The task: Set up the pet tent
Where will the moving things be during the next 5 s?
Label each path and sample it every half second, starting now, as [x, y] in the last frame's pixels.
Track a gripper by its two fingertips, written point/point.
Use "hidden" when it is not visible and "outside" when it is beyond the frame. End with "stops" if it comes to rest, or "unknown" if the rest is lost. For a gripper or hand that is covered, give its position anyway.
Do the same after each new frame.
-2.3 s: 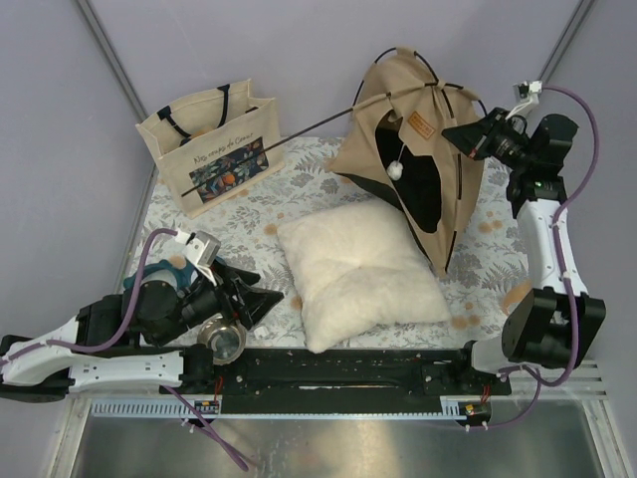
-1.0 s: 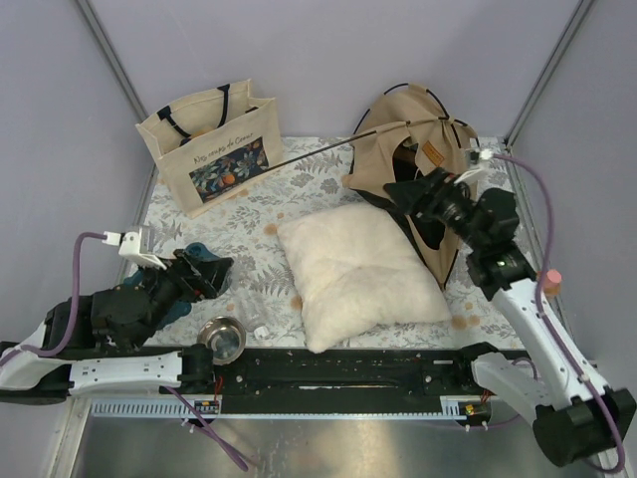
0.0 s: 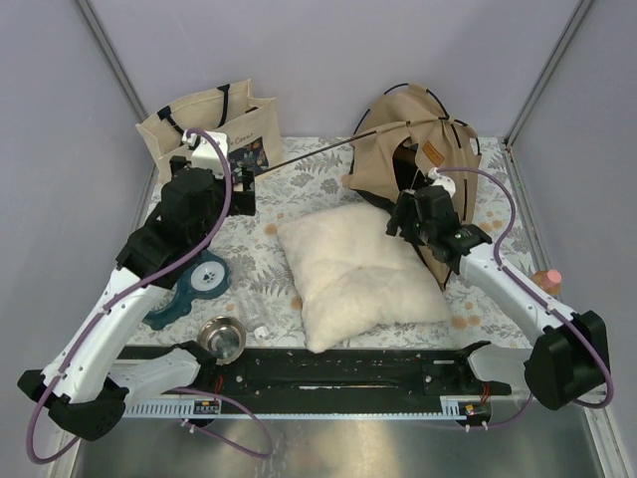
tan fabric pet tent: [416, 177] [422, 167] [422, 165] [422, 165] [421, 164] [422, 163] [425, 162] [427, 162] [428, 163] [432, 163] [438, 163]
black tent pole: [326, 148] [341, 152] [343, 154] [344, 154] [352, 157] [364, 173] [378, 189] [388, 200] [393, 204] [400, 208] [410, 209]
robot's left gripper: [207, 179]/[251, 184] [223, 177]/[264, 185] [243, 181]/[280, 191] [267, 186]/[296, 200] [300, 211]/[301, 212] [321, 233]/[322, 233] [349, 249]/[350, 249] [368, 266]/[368, 266] [358, 271]/[371, 278] [358, 280]/[370, 290] [377, 289]/[377, 289]
robot's right gripper: [390, 224]/[417, 231] [427, 214]/[454, 225] [422, 204]/[450, 214] [391, 223]/[410, 228] [388, 232]/[405, 237] [387, 235]/[403, 240] [383, 266]/[394, 265] [369, 258]/[377, 257] [367, 246]/[367, 246] [373, 253]/[373, 253] [375, 266]/[389, 268]

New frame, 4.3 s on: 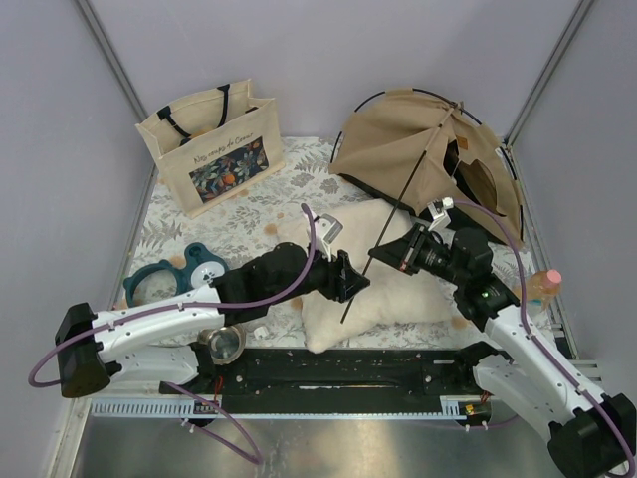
tan fabric pet tent: [429, 163] [435, 163] [442, 163] [442, 163] [443, 163] [443, 163] [442, 164] [445, 163] stops
black tent pole: [396, 207] [406, 209] [416, 210] [417, 210] [418, 210] [419, 211] [420, 211] [424, 211] [427, 207] [430, 205] [433, 205]
robot's left gripper: [356, 272]/[369, 281] [369, 290]/[370, 290] [383, 286]/[383, 286] [384, 287]/[384, 287] [384, 286]/[384, 287] [374, 279]/[389, 292] [376, 301]/[381, 306] [388, 306]/[388, 306] [386, 297]/[397, 307] [351, 235]/[374, 249] [390, 239]/[413, 248]
robot's right gripper: [370, 251]/[370, 251] [375, 256]/[377, 257] [382, 283]/[393, 283] [383, 273]/[391, 275] [377, 264]/[381, 265] [380, 266]/[380, 266] [382, 266]/[382, 266] [383, 273]/[389, 273] [386, 280]/[386, 280] [393, 268]/[393, 268] [393, 263]/[393, 263]

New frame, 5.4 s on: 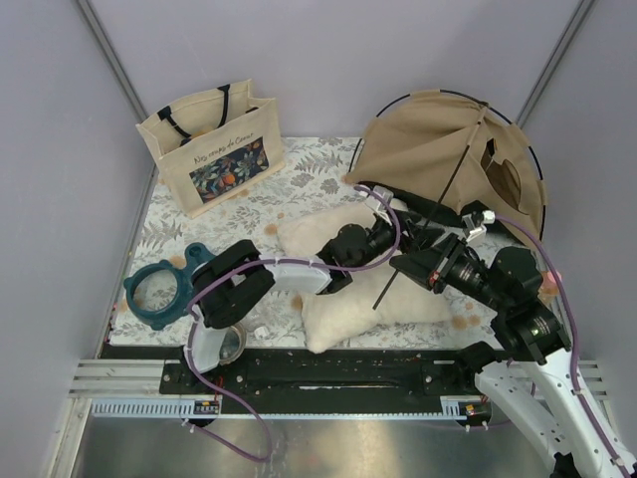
black tent pole: [437, 206] [434, 202] [431, 198] [431, 197] [429, 198] [426, 210] [431, 210] [443, 196] [454, 187] stops
robot's left gripper: [421, 216]/[442, 228] [437, 210]/[463, 224] [440, 196]/[460, 203] [439, 193]/[450, 196] [444, 192]/[444, 192] [421, 210]/[421, 210] [408, 230]/[408, 230] [399, 246]/[400, 246] [390, 260]/[390, 260] [385, 262]/[385, 262] [387, 267]/[387, 267]
robot's right gripper: [390, 259]/[390, 259] [388, 240]/[388, 240] [387, 237]/[387, 237] [387, 238]/[387, 238] [387, 239]/[387, 239] [388, 264]/[388, 264] [397, 278]/[397, 278] [405, 254]/[405, 254] [413, 229]/[413, 229] [412, 225]/[412, 225] [408, 222]/[408, 222]

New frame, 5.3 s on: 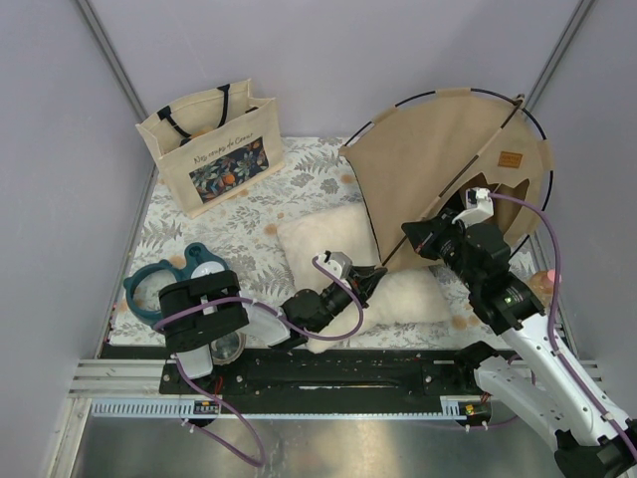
tan fabric pet tent: [451, 173] [451, 174] [451, 174] [450, 175] [447, 178] [445, 181] [443, 183] [442, 183] [443, 180] [445, 177] [446, 174]
black tent pole: [455, 184] [455, 184] [454, 182] [452, 183] [451, 187] [450, 190] [446, 193] [445, 193] [447, 189] [451, 186] [452, 182]
robot's left gripper: [386, 269]/[386, 269] [385, 270]/[385, 270] [385, 270]/[386, 270] [386, 272]/[386, 272] [386, 275]/[386, 275] [388, 278]/[389, 279] [387, 283]/[392, 288] [389, 286]/[390, 287] [390, 289]/[393, 291] [394, 288]/[394, 288] [393, 281]/[393, 281]
robot's right gripper: [408, 223]/[408, 223] [408, 223]/[408, 223] [408, 223]/[408, 223] [405, 225]/[405, 225] [401, 233]/[401, 233] [402, 238]/[402, 238] [397, 247]/[397, 247] [399, 249]/[399, 249] [403, 243]/[403, 243] [404, 244]/[404, 244] [403, 250]/[403, 250]

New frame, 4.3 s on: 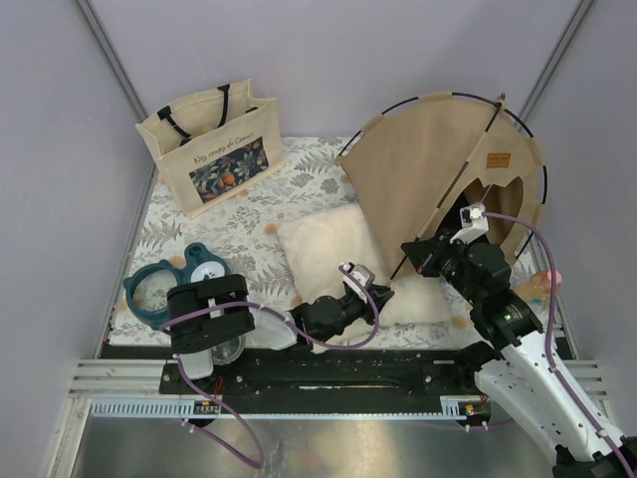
tan fabric pet tent: [444, 178] [445, 175] [447, 172] [448, 170] [445, 170] [442, 170] [423, 168] [410, 181] [401, 190] stops
black tent pole: [450, 187] [451, 184] [453, 181] [453, 178] [446, 178] [438, 177] [401, 165] [387, 172] [376, 177] stops
fluffy white cushion: [358, 272] [358, 272] [358, 272] [358, 271] [354, 266] [349, 260] [278, 242] [255, 246] [243, 247] [270, 250] [290, 242]
robot's left gripper: [391, 288]/[394, 291] [394, 288]/[394, 288] [366, 265]/[387, 278] [287, 253]/[320, 249] [295, 263]/[322, 256] [306, 239]/[306, 239] [231, 214]/[231, 214] [207, 218]/[208, 218] [213, 213]/[213, 213] [231, 215]/[232, 215] [260, 202]/[260, 202]
robot's right gripper: [404, 244]/[404, 244] [405, 244]/[405, 244] [404, 246]/[404, 246] [411, 236]/[411, 236] [410, 235]/[410, 235] [401, 235]/[401, 235] [366, 223]/[366, 223] [328, 236]/[349, 238] [364, 239]/[391, 237] [367, 281]/[386, 266] [356, 294]/[364, 271]

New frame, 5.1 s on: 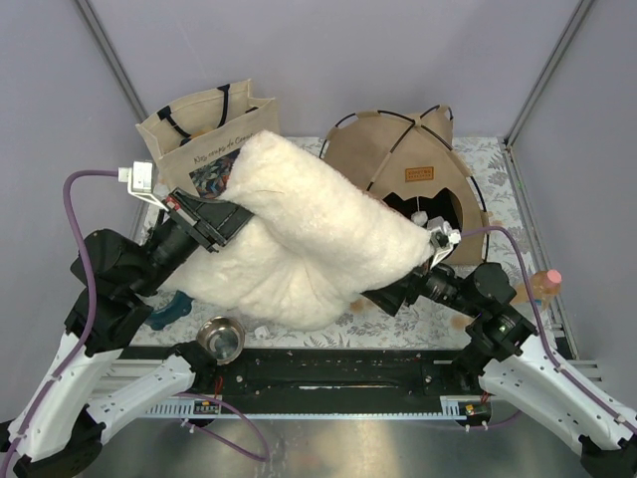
tan fabric pet tent: [401, 190] [401, 190] [401, 190] [401, 190] [400, 189] [400, 189] [399, 189] [394, 190] [389, 190] [387, 191] [402, 194]
black tent pole: [376, 177] [376, 177] [376, 177] [376, 177] [375, 176] [376, 176] [374, 177] [369, 177] [364, 178] [362, 179] [376, 181]
fluffy white cushion: [295, 238] [334, 253] [381, 277] [405, 286] [408, 278] [414, 274] [422, 271] [418, 270] stops
robot's left gripper: [262, 198]/[262, 198] [275, 199]/[275, 199] [353, 261]/[354, 261] [396, 261]/[396, 261] [394, 251]/[394, 251] [384, 247]/[404, 250] [374, 252]/[407, 255] [368, 267]/[399, 271] [382, 257]/[398, 260] [383, 254]/[392, 255] [381, 243]/[397, 245]
robot's right gripper: [357, 285]/[367, 261] [376, 253]/[381, 247] [413, 279]/[422, 279] [438, 271]/[448, 272] [435, 259]/[445, 262] [422, 246]/[455, 255] [436, 248]/[472, 259] [427, 248]/[435, 250] [416, 237]/[432, 239] [403, 231]/[422, 233] [416, 233]/[451, 242]

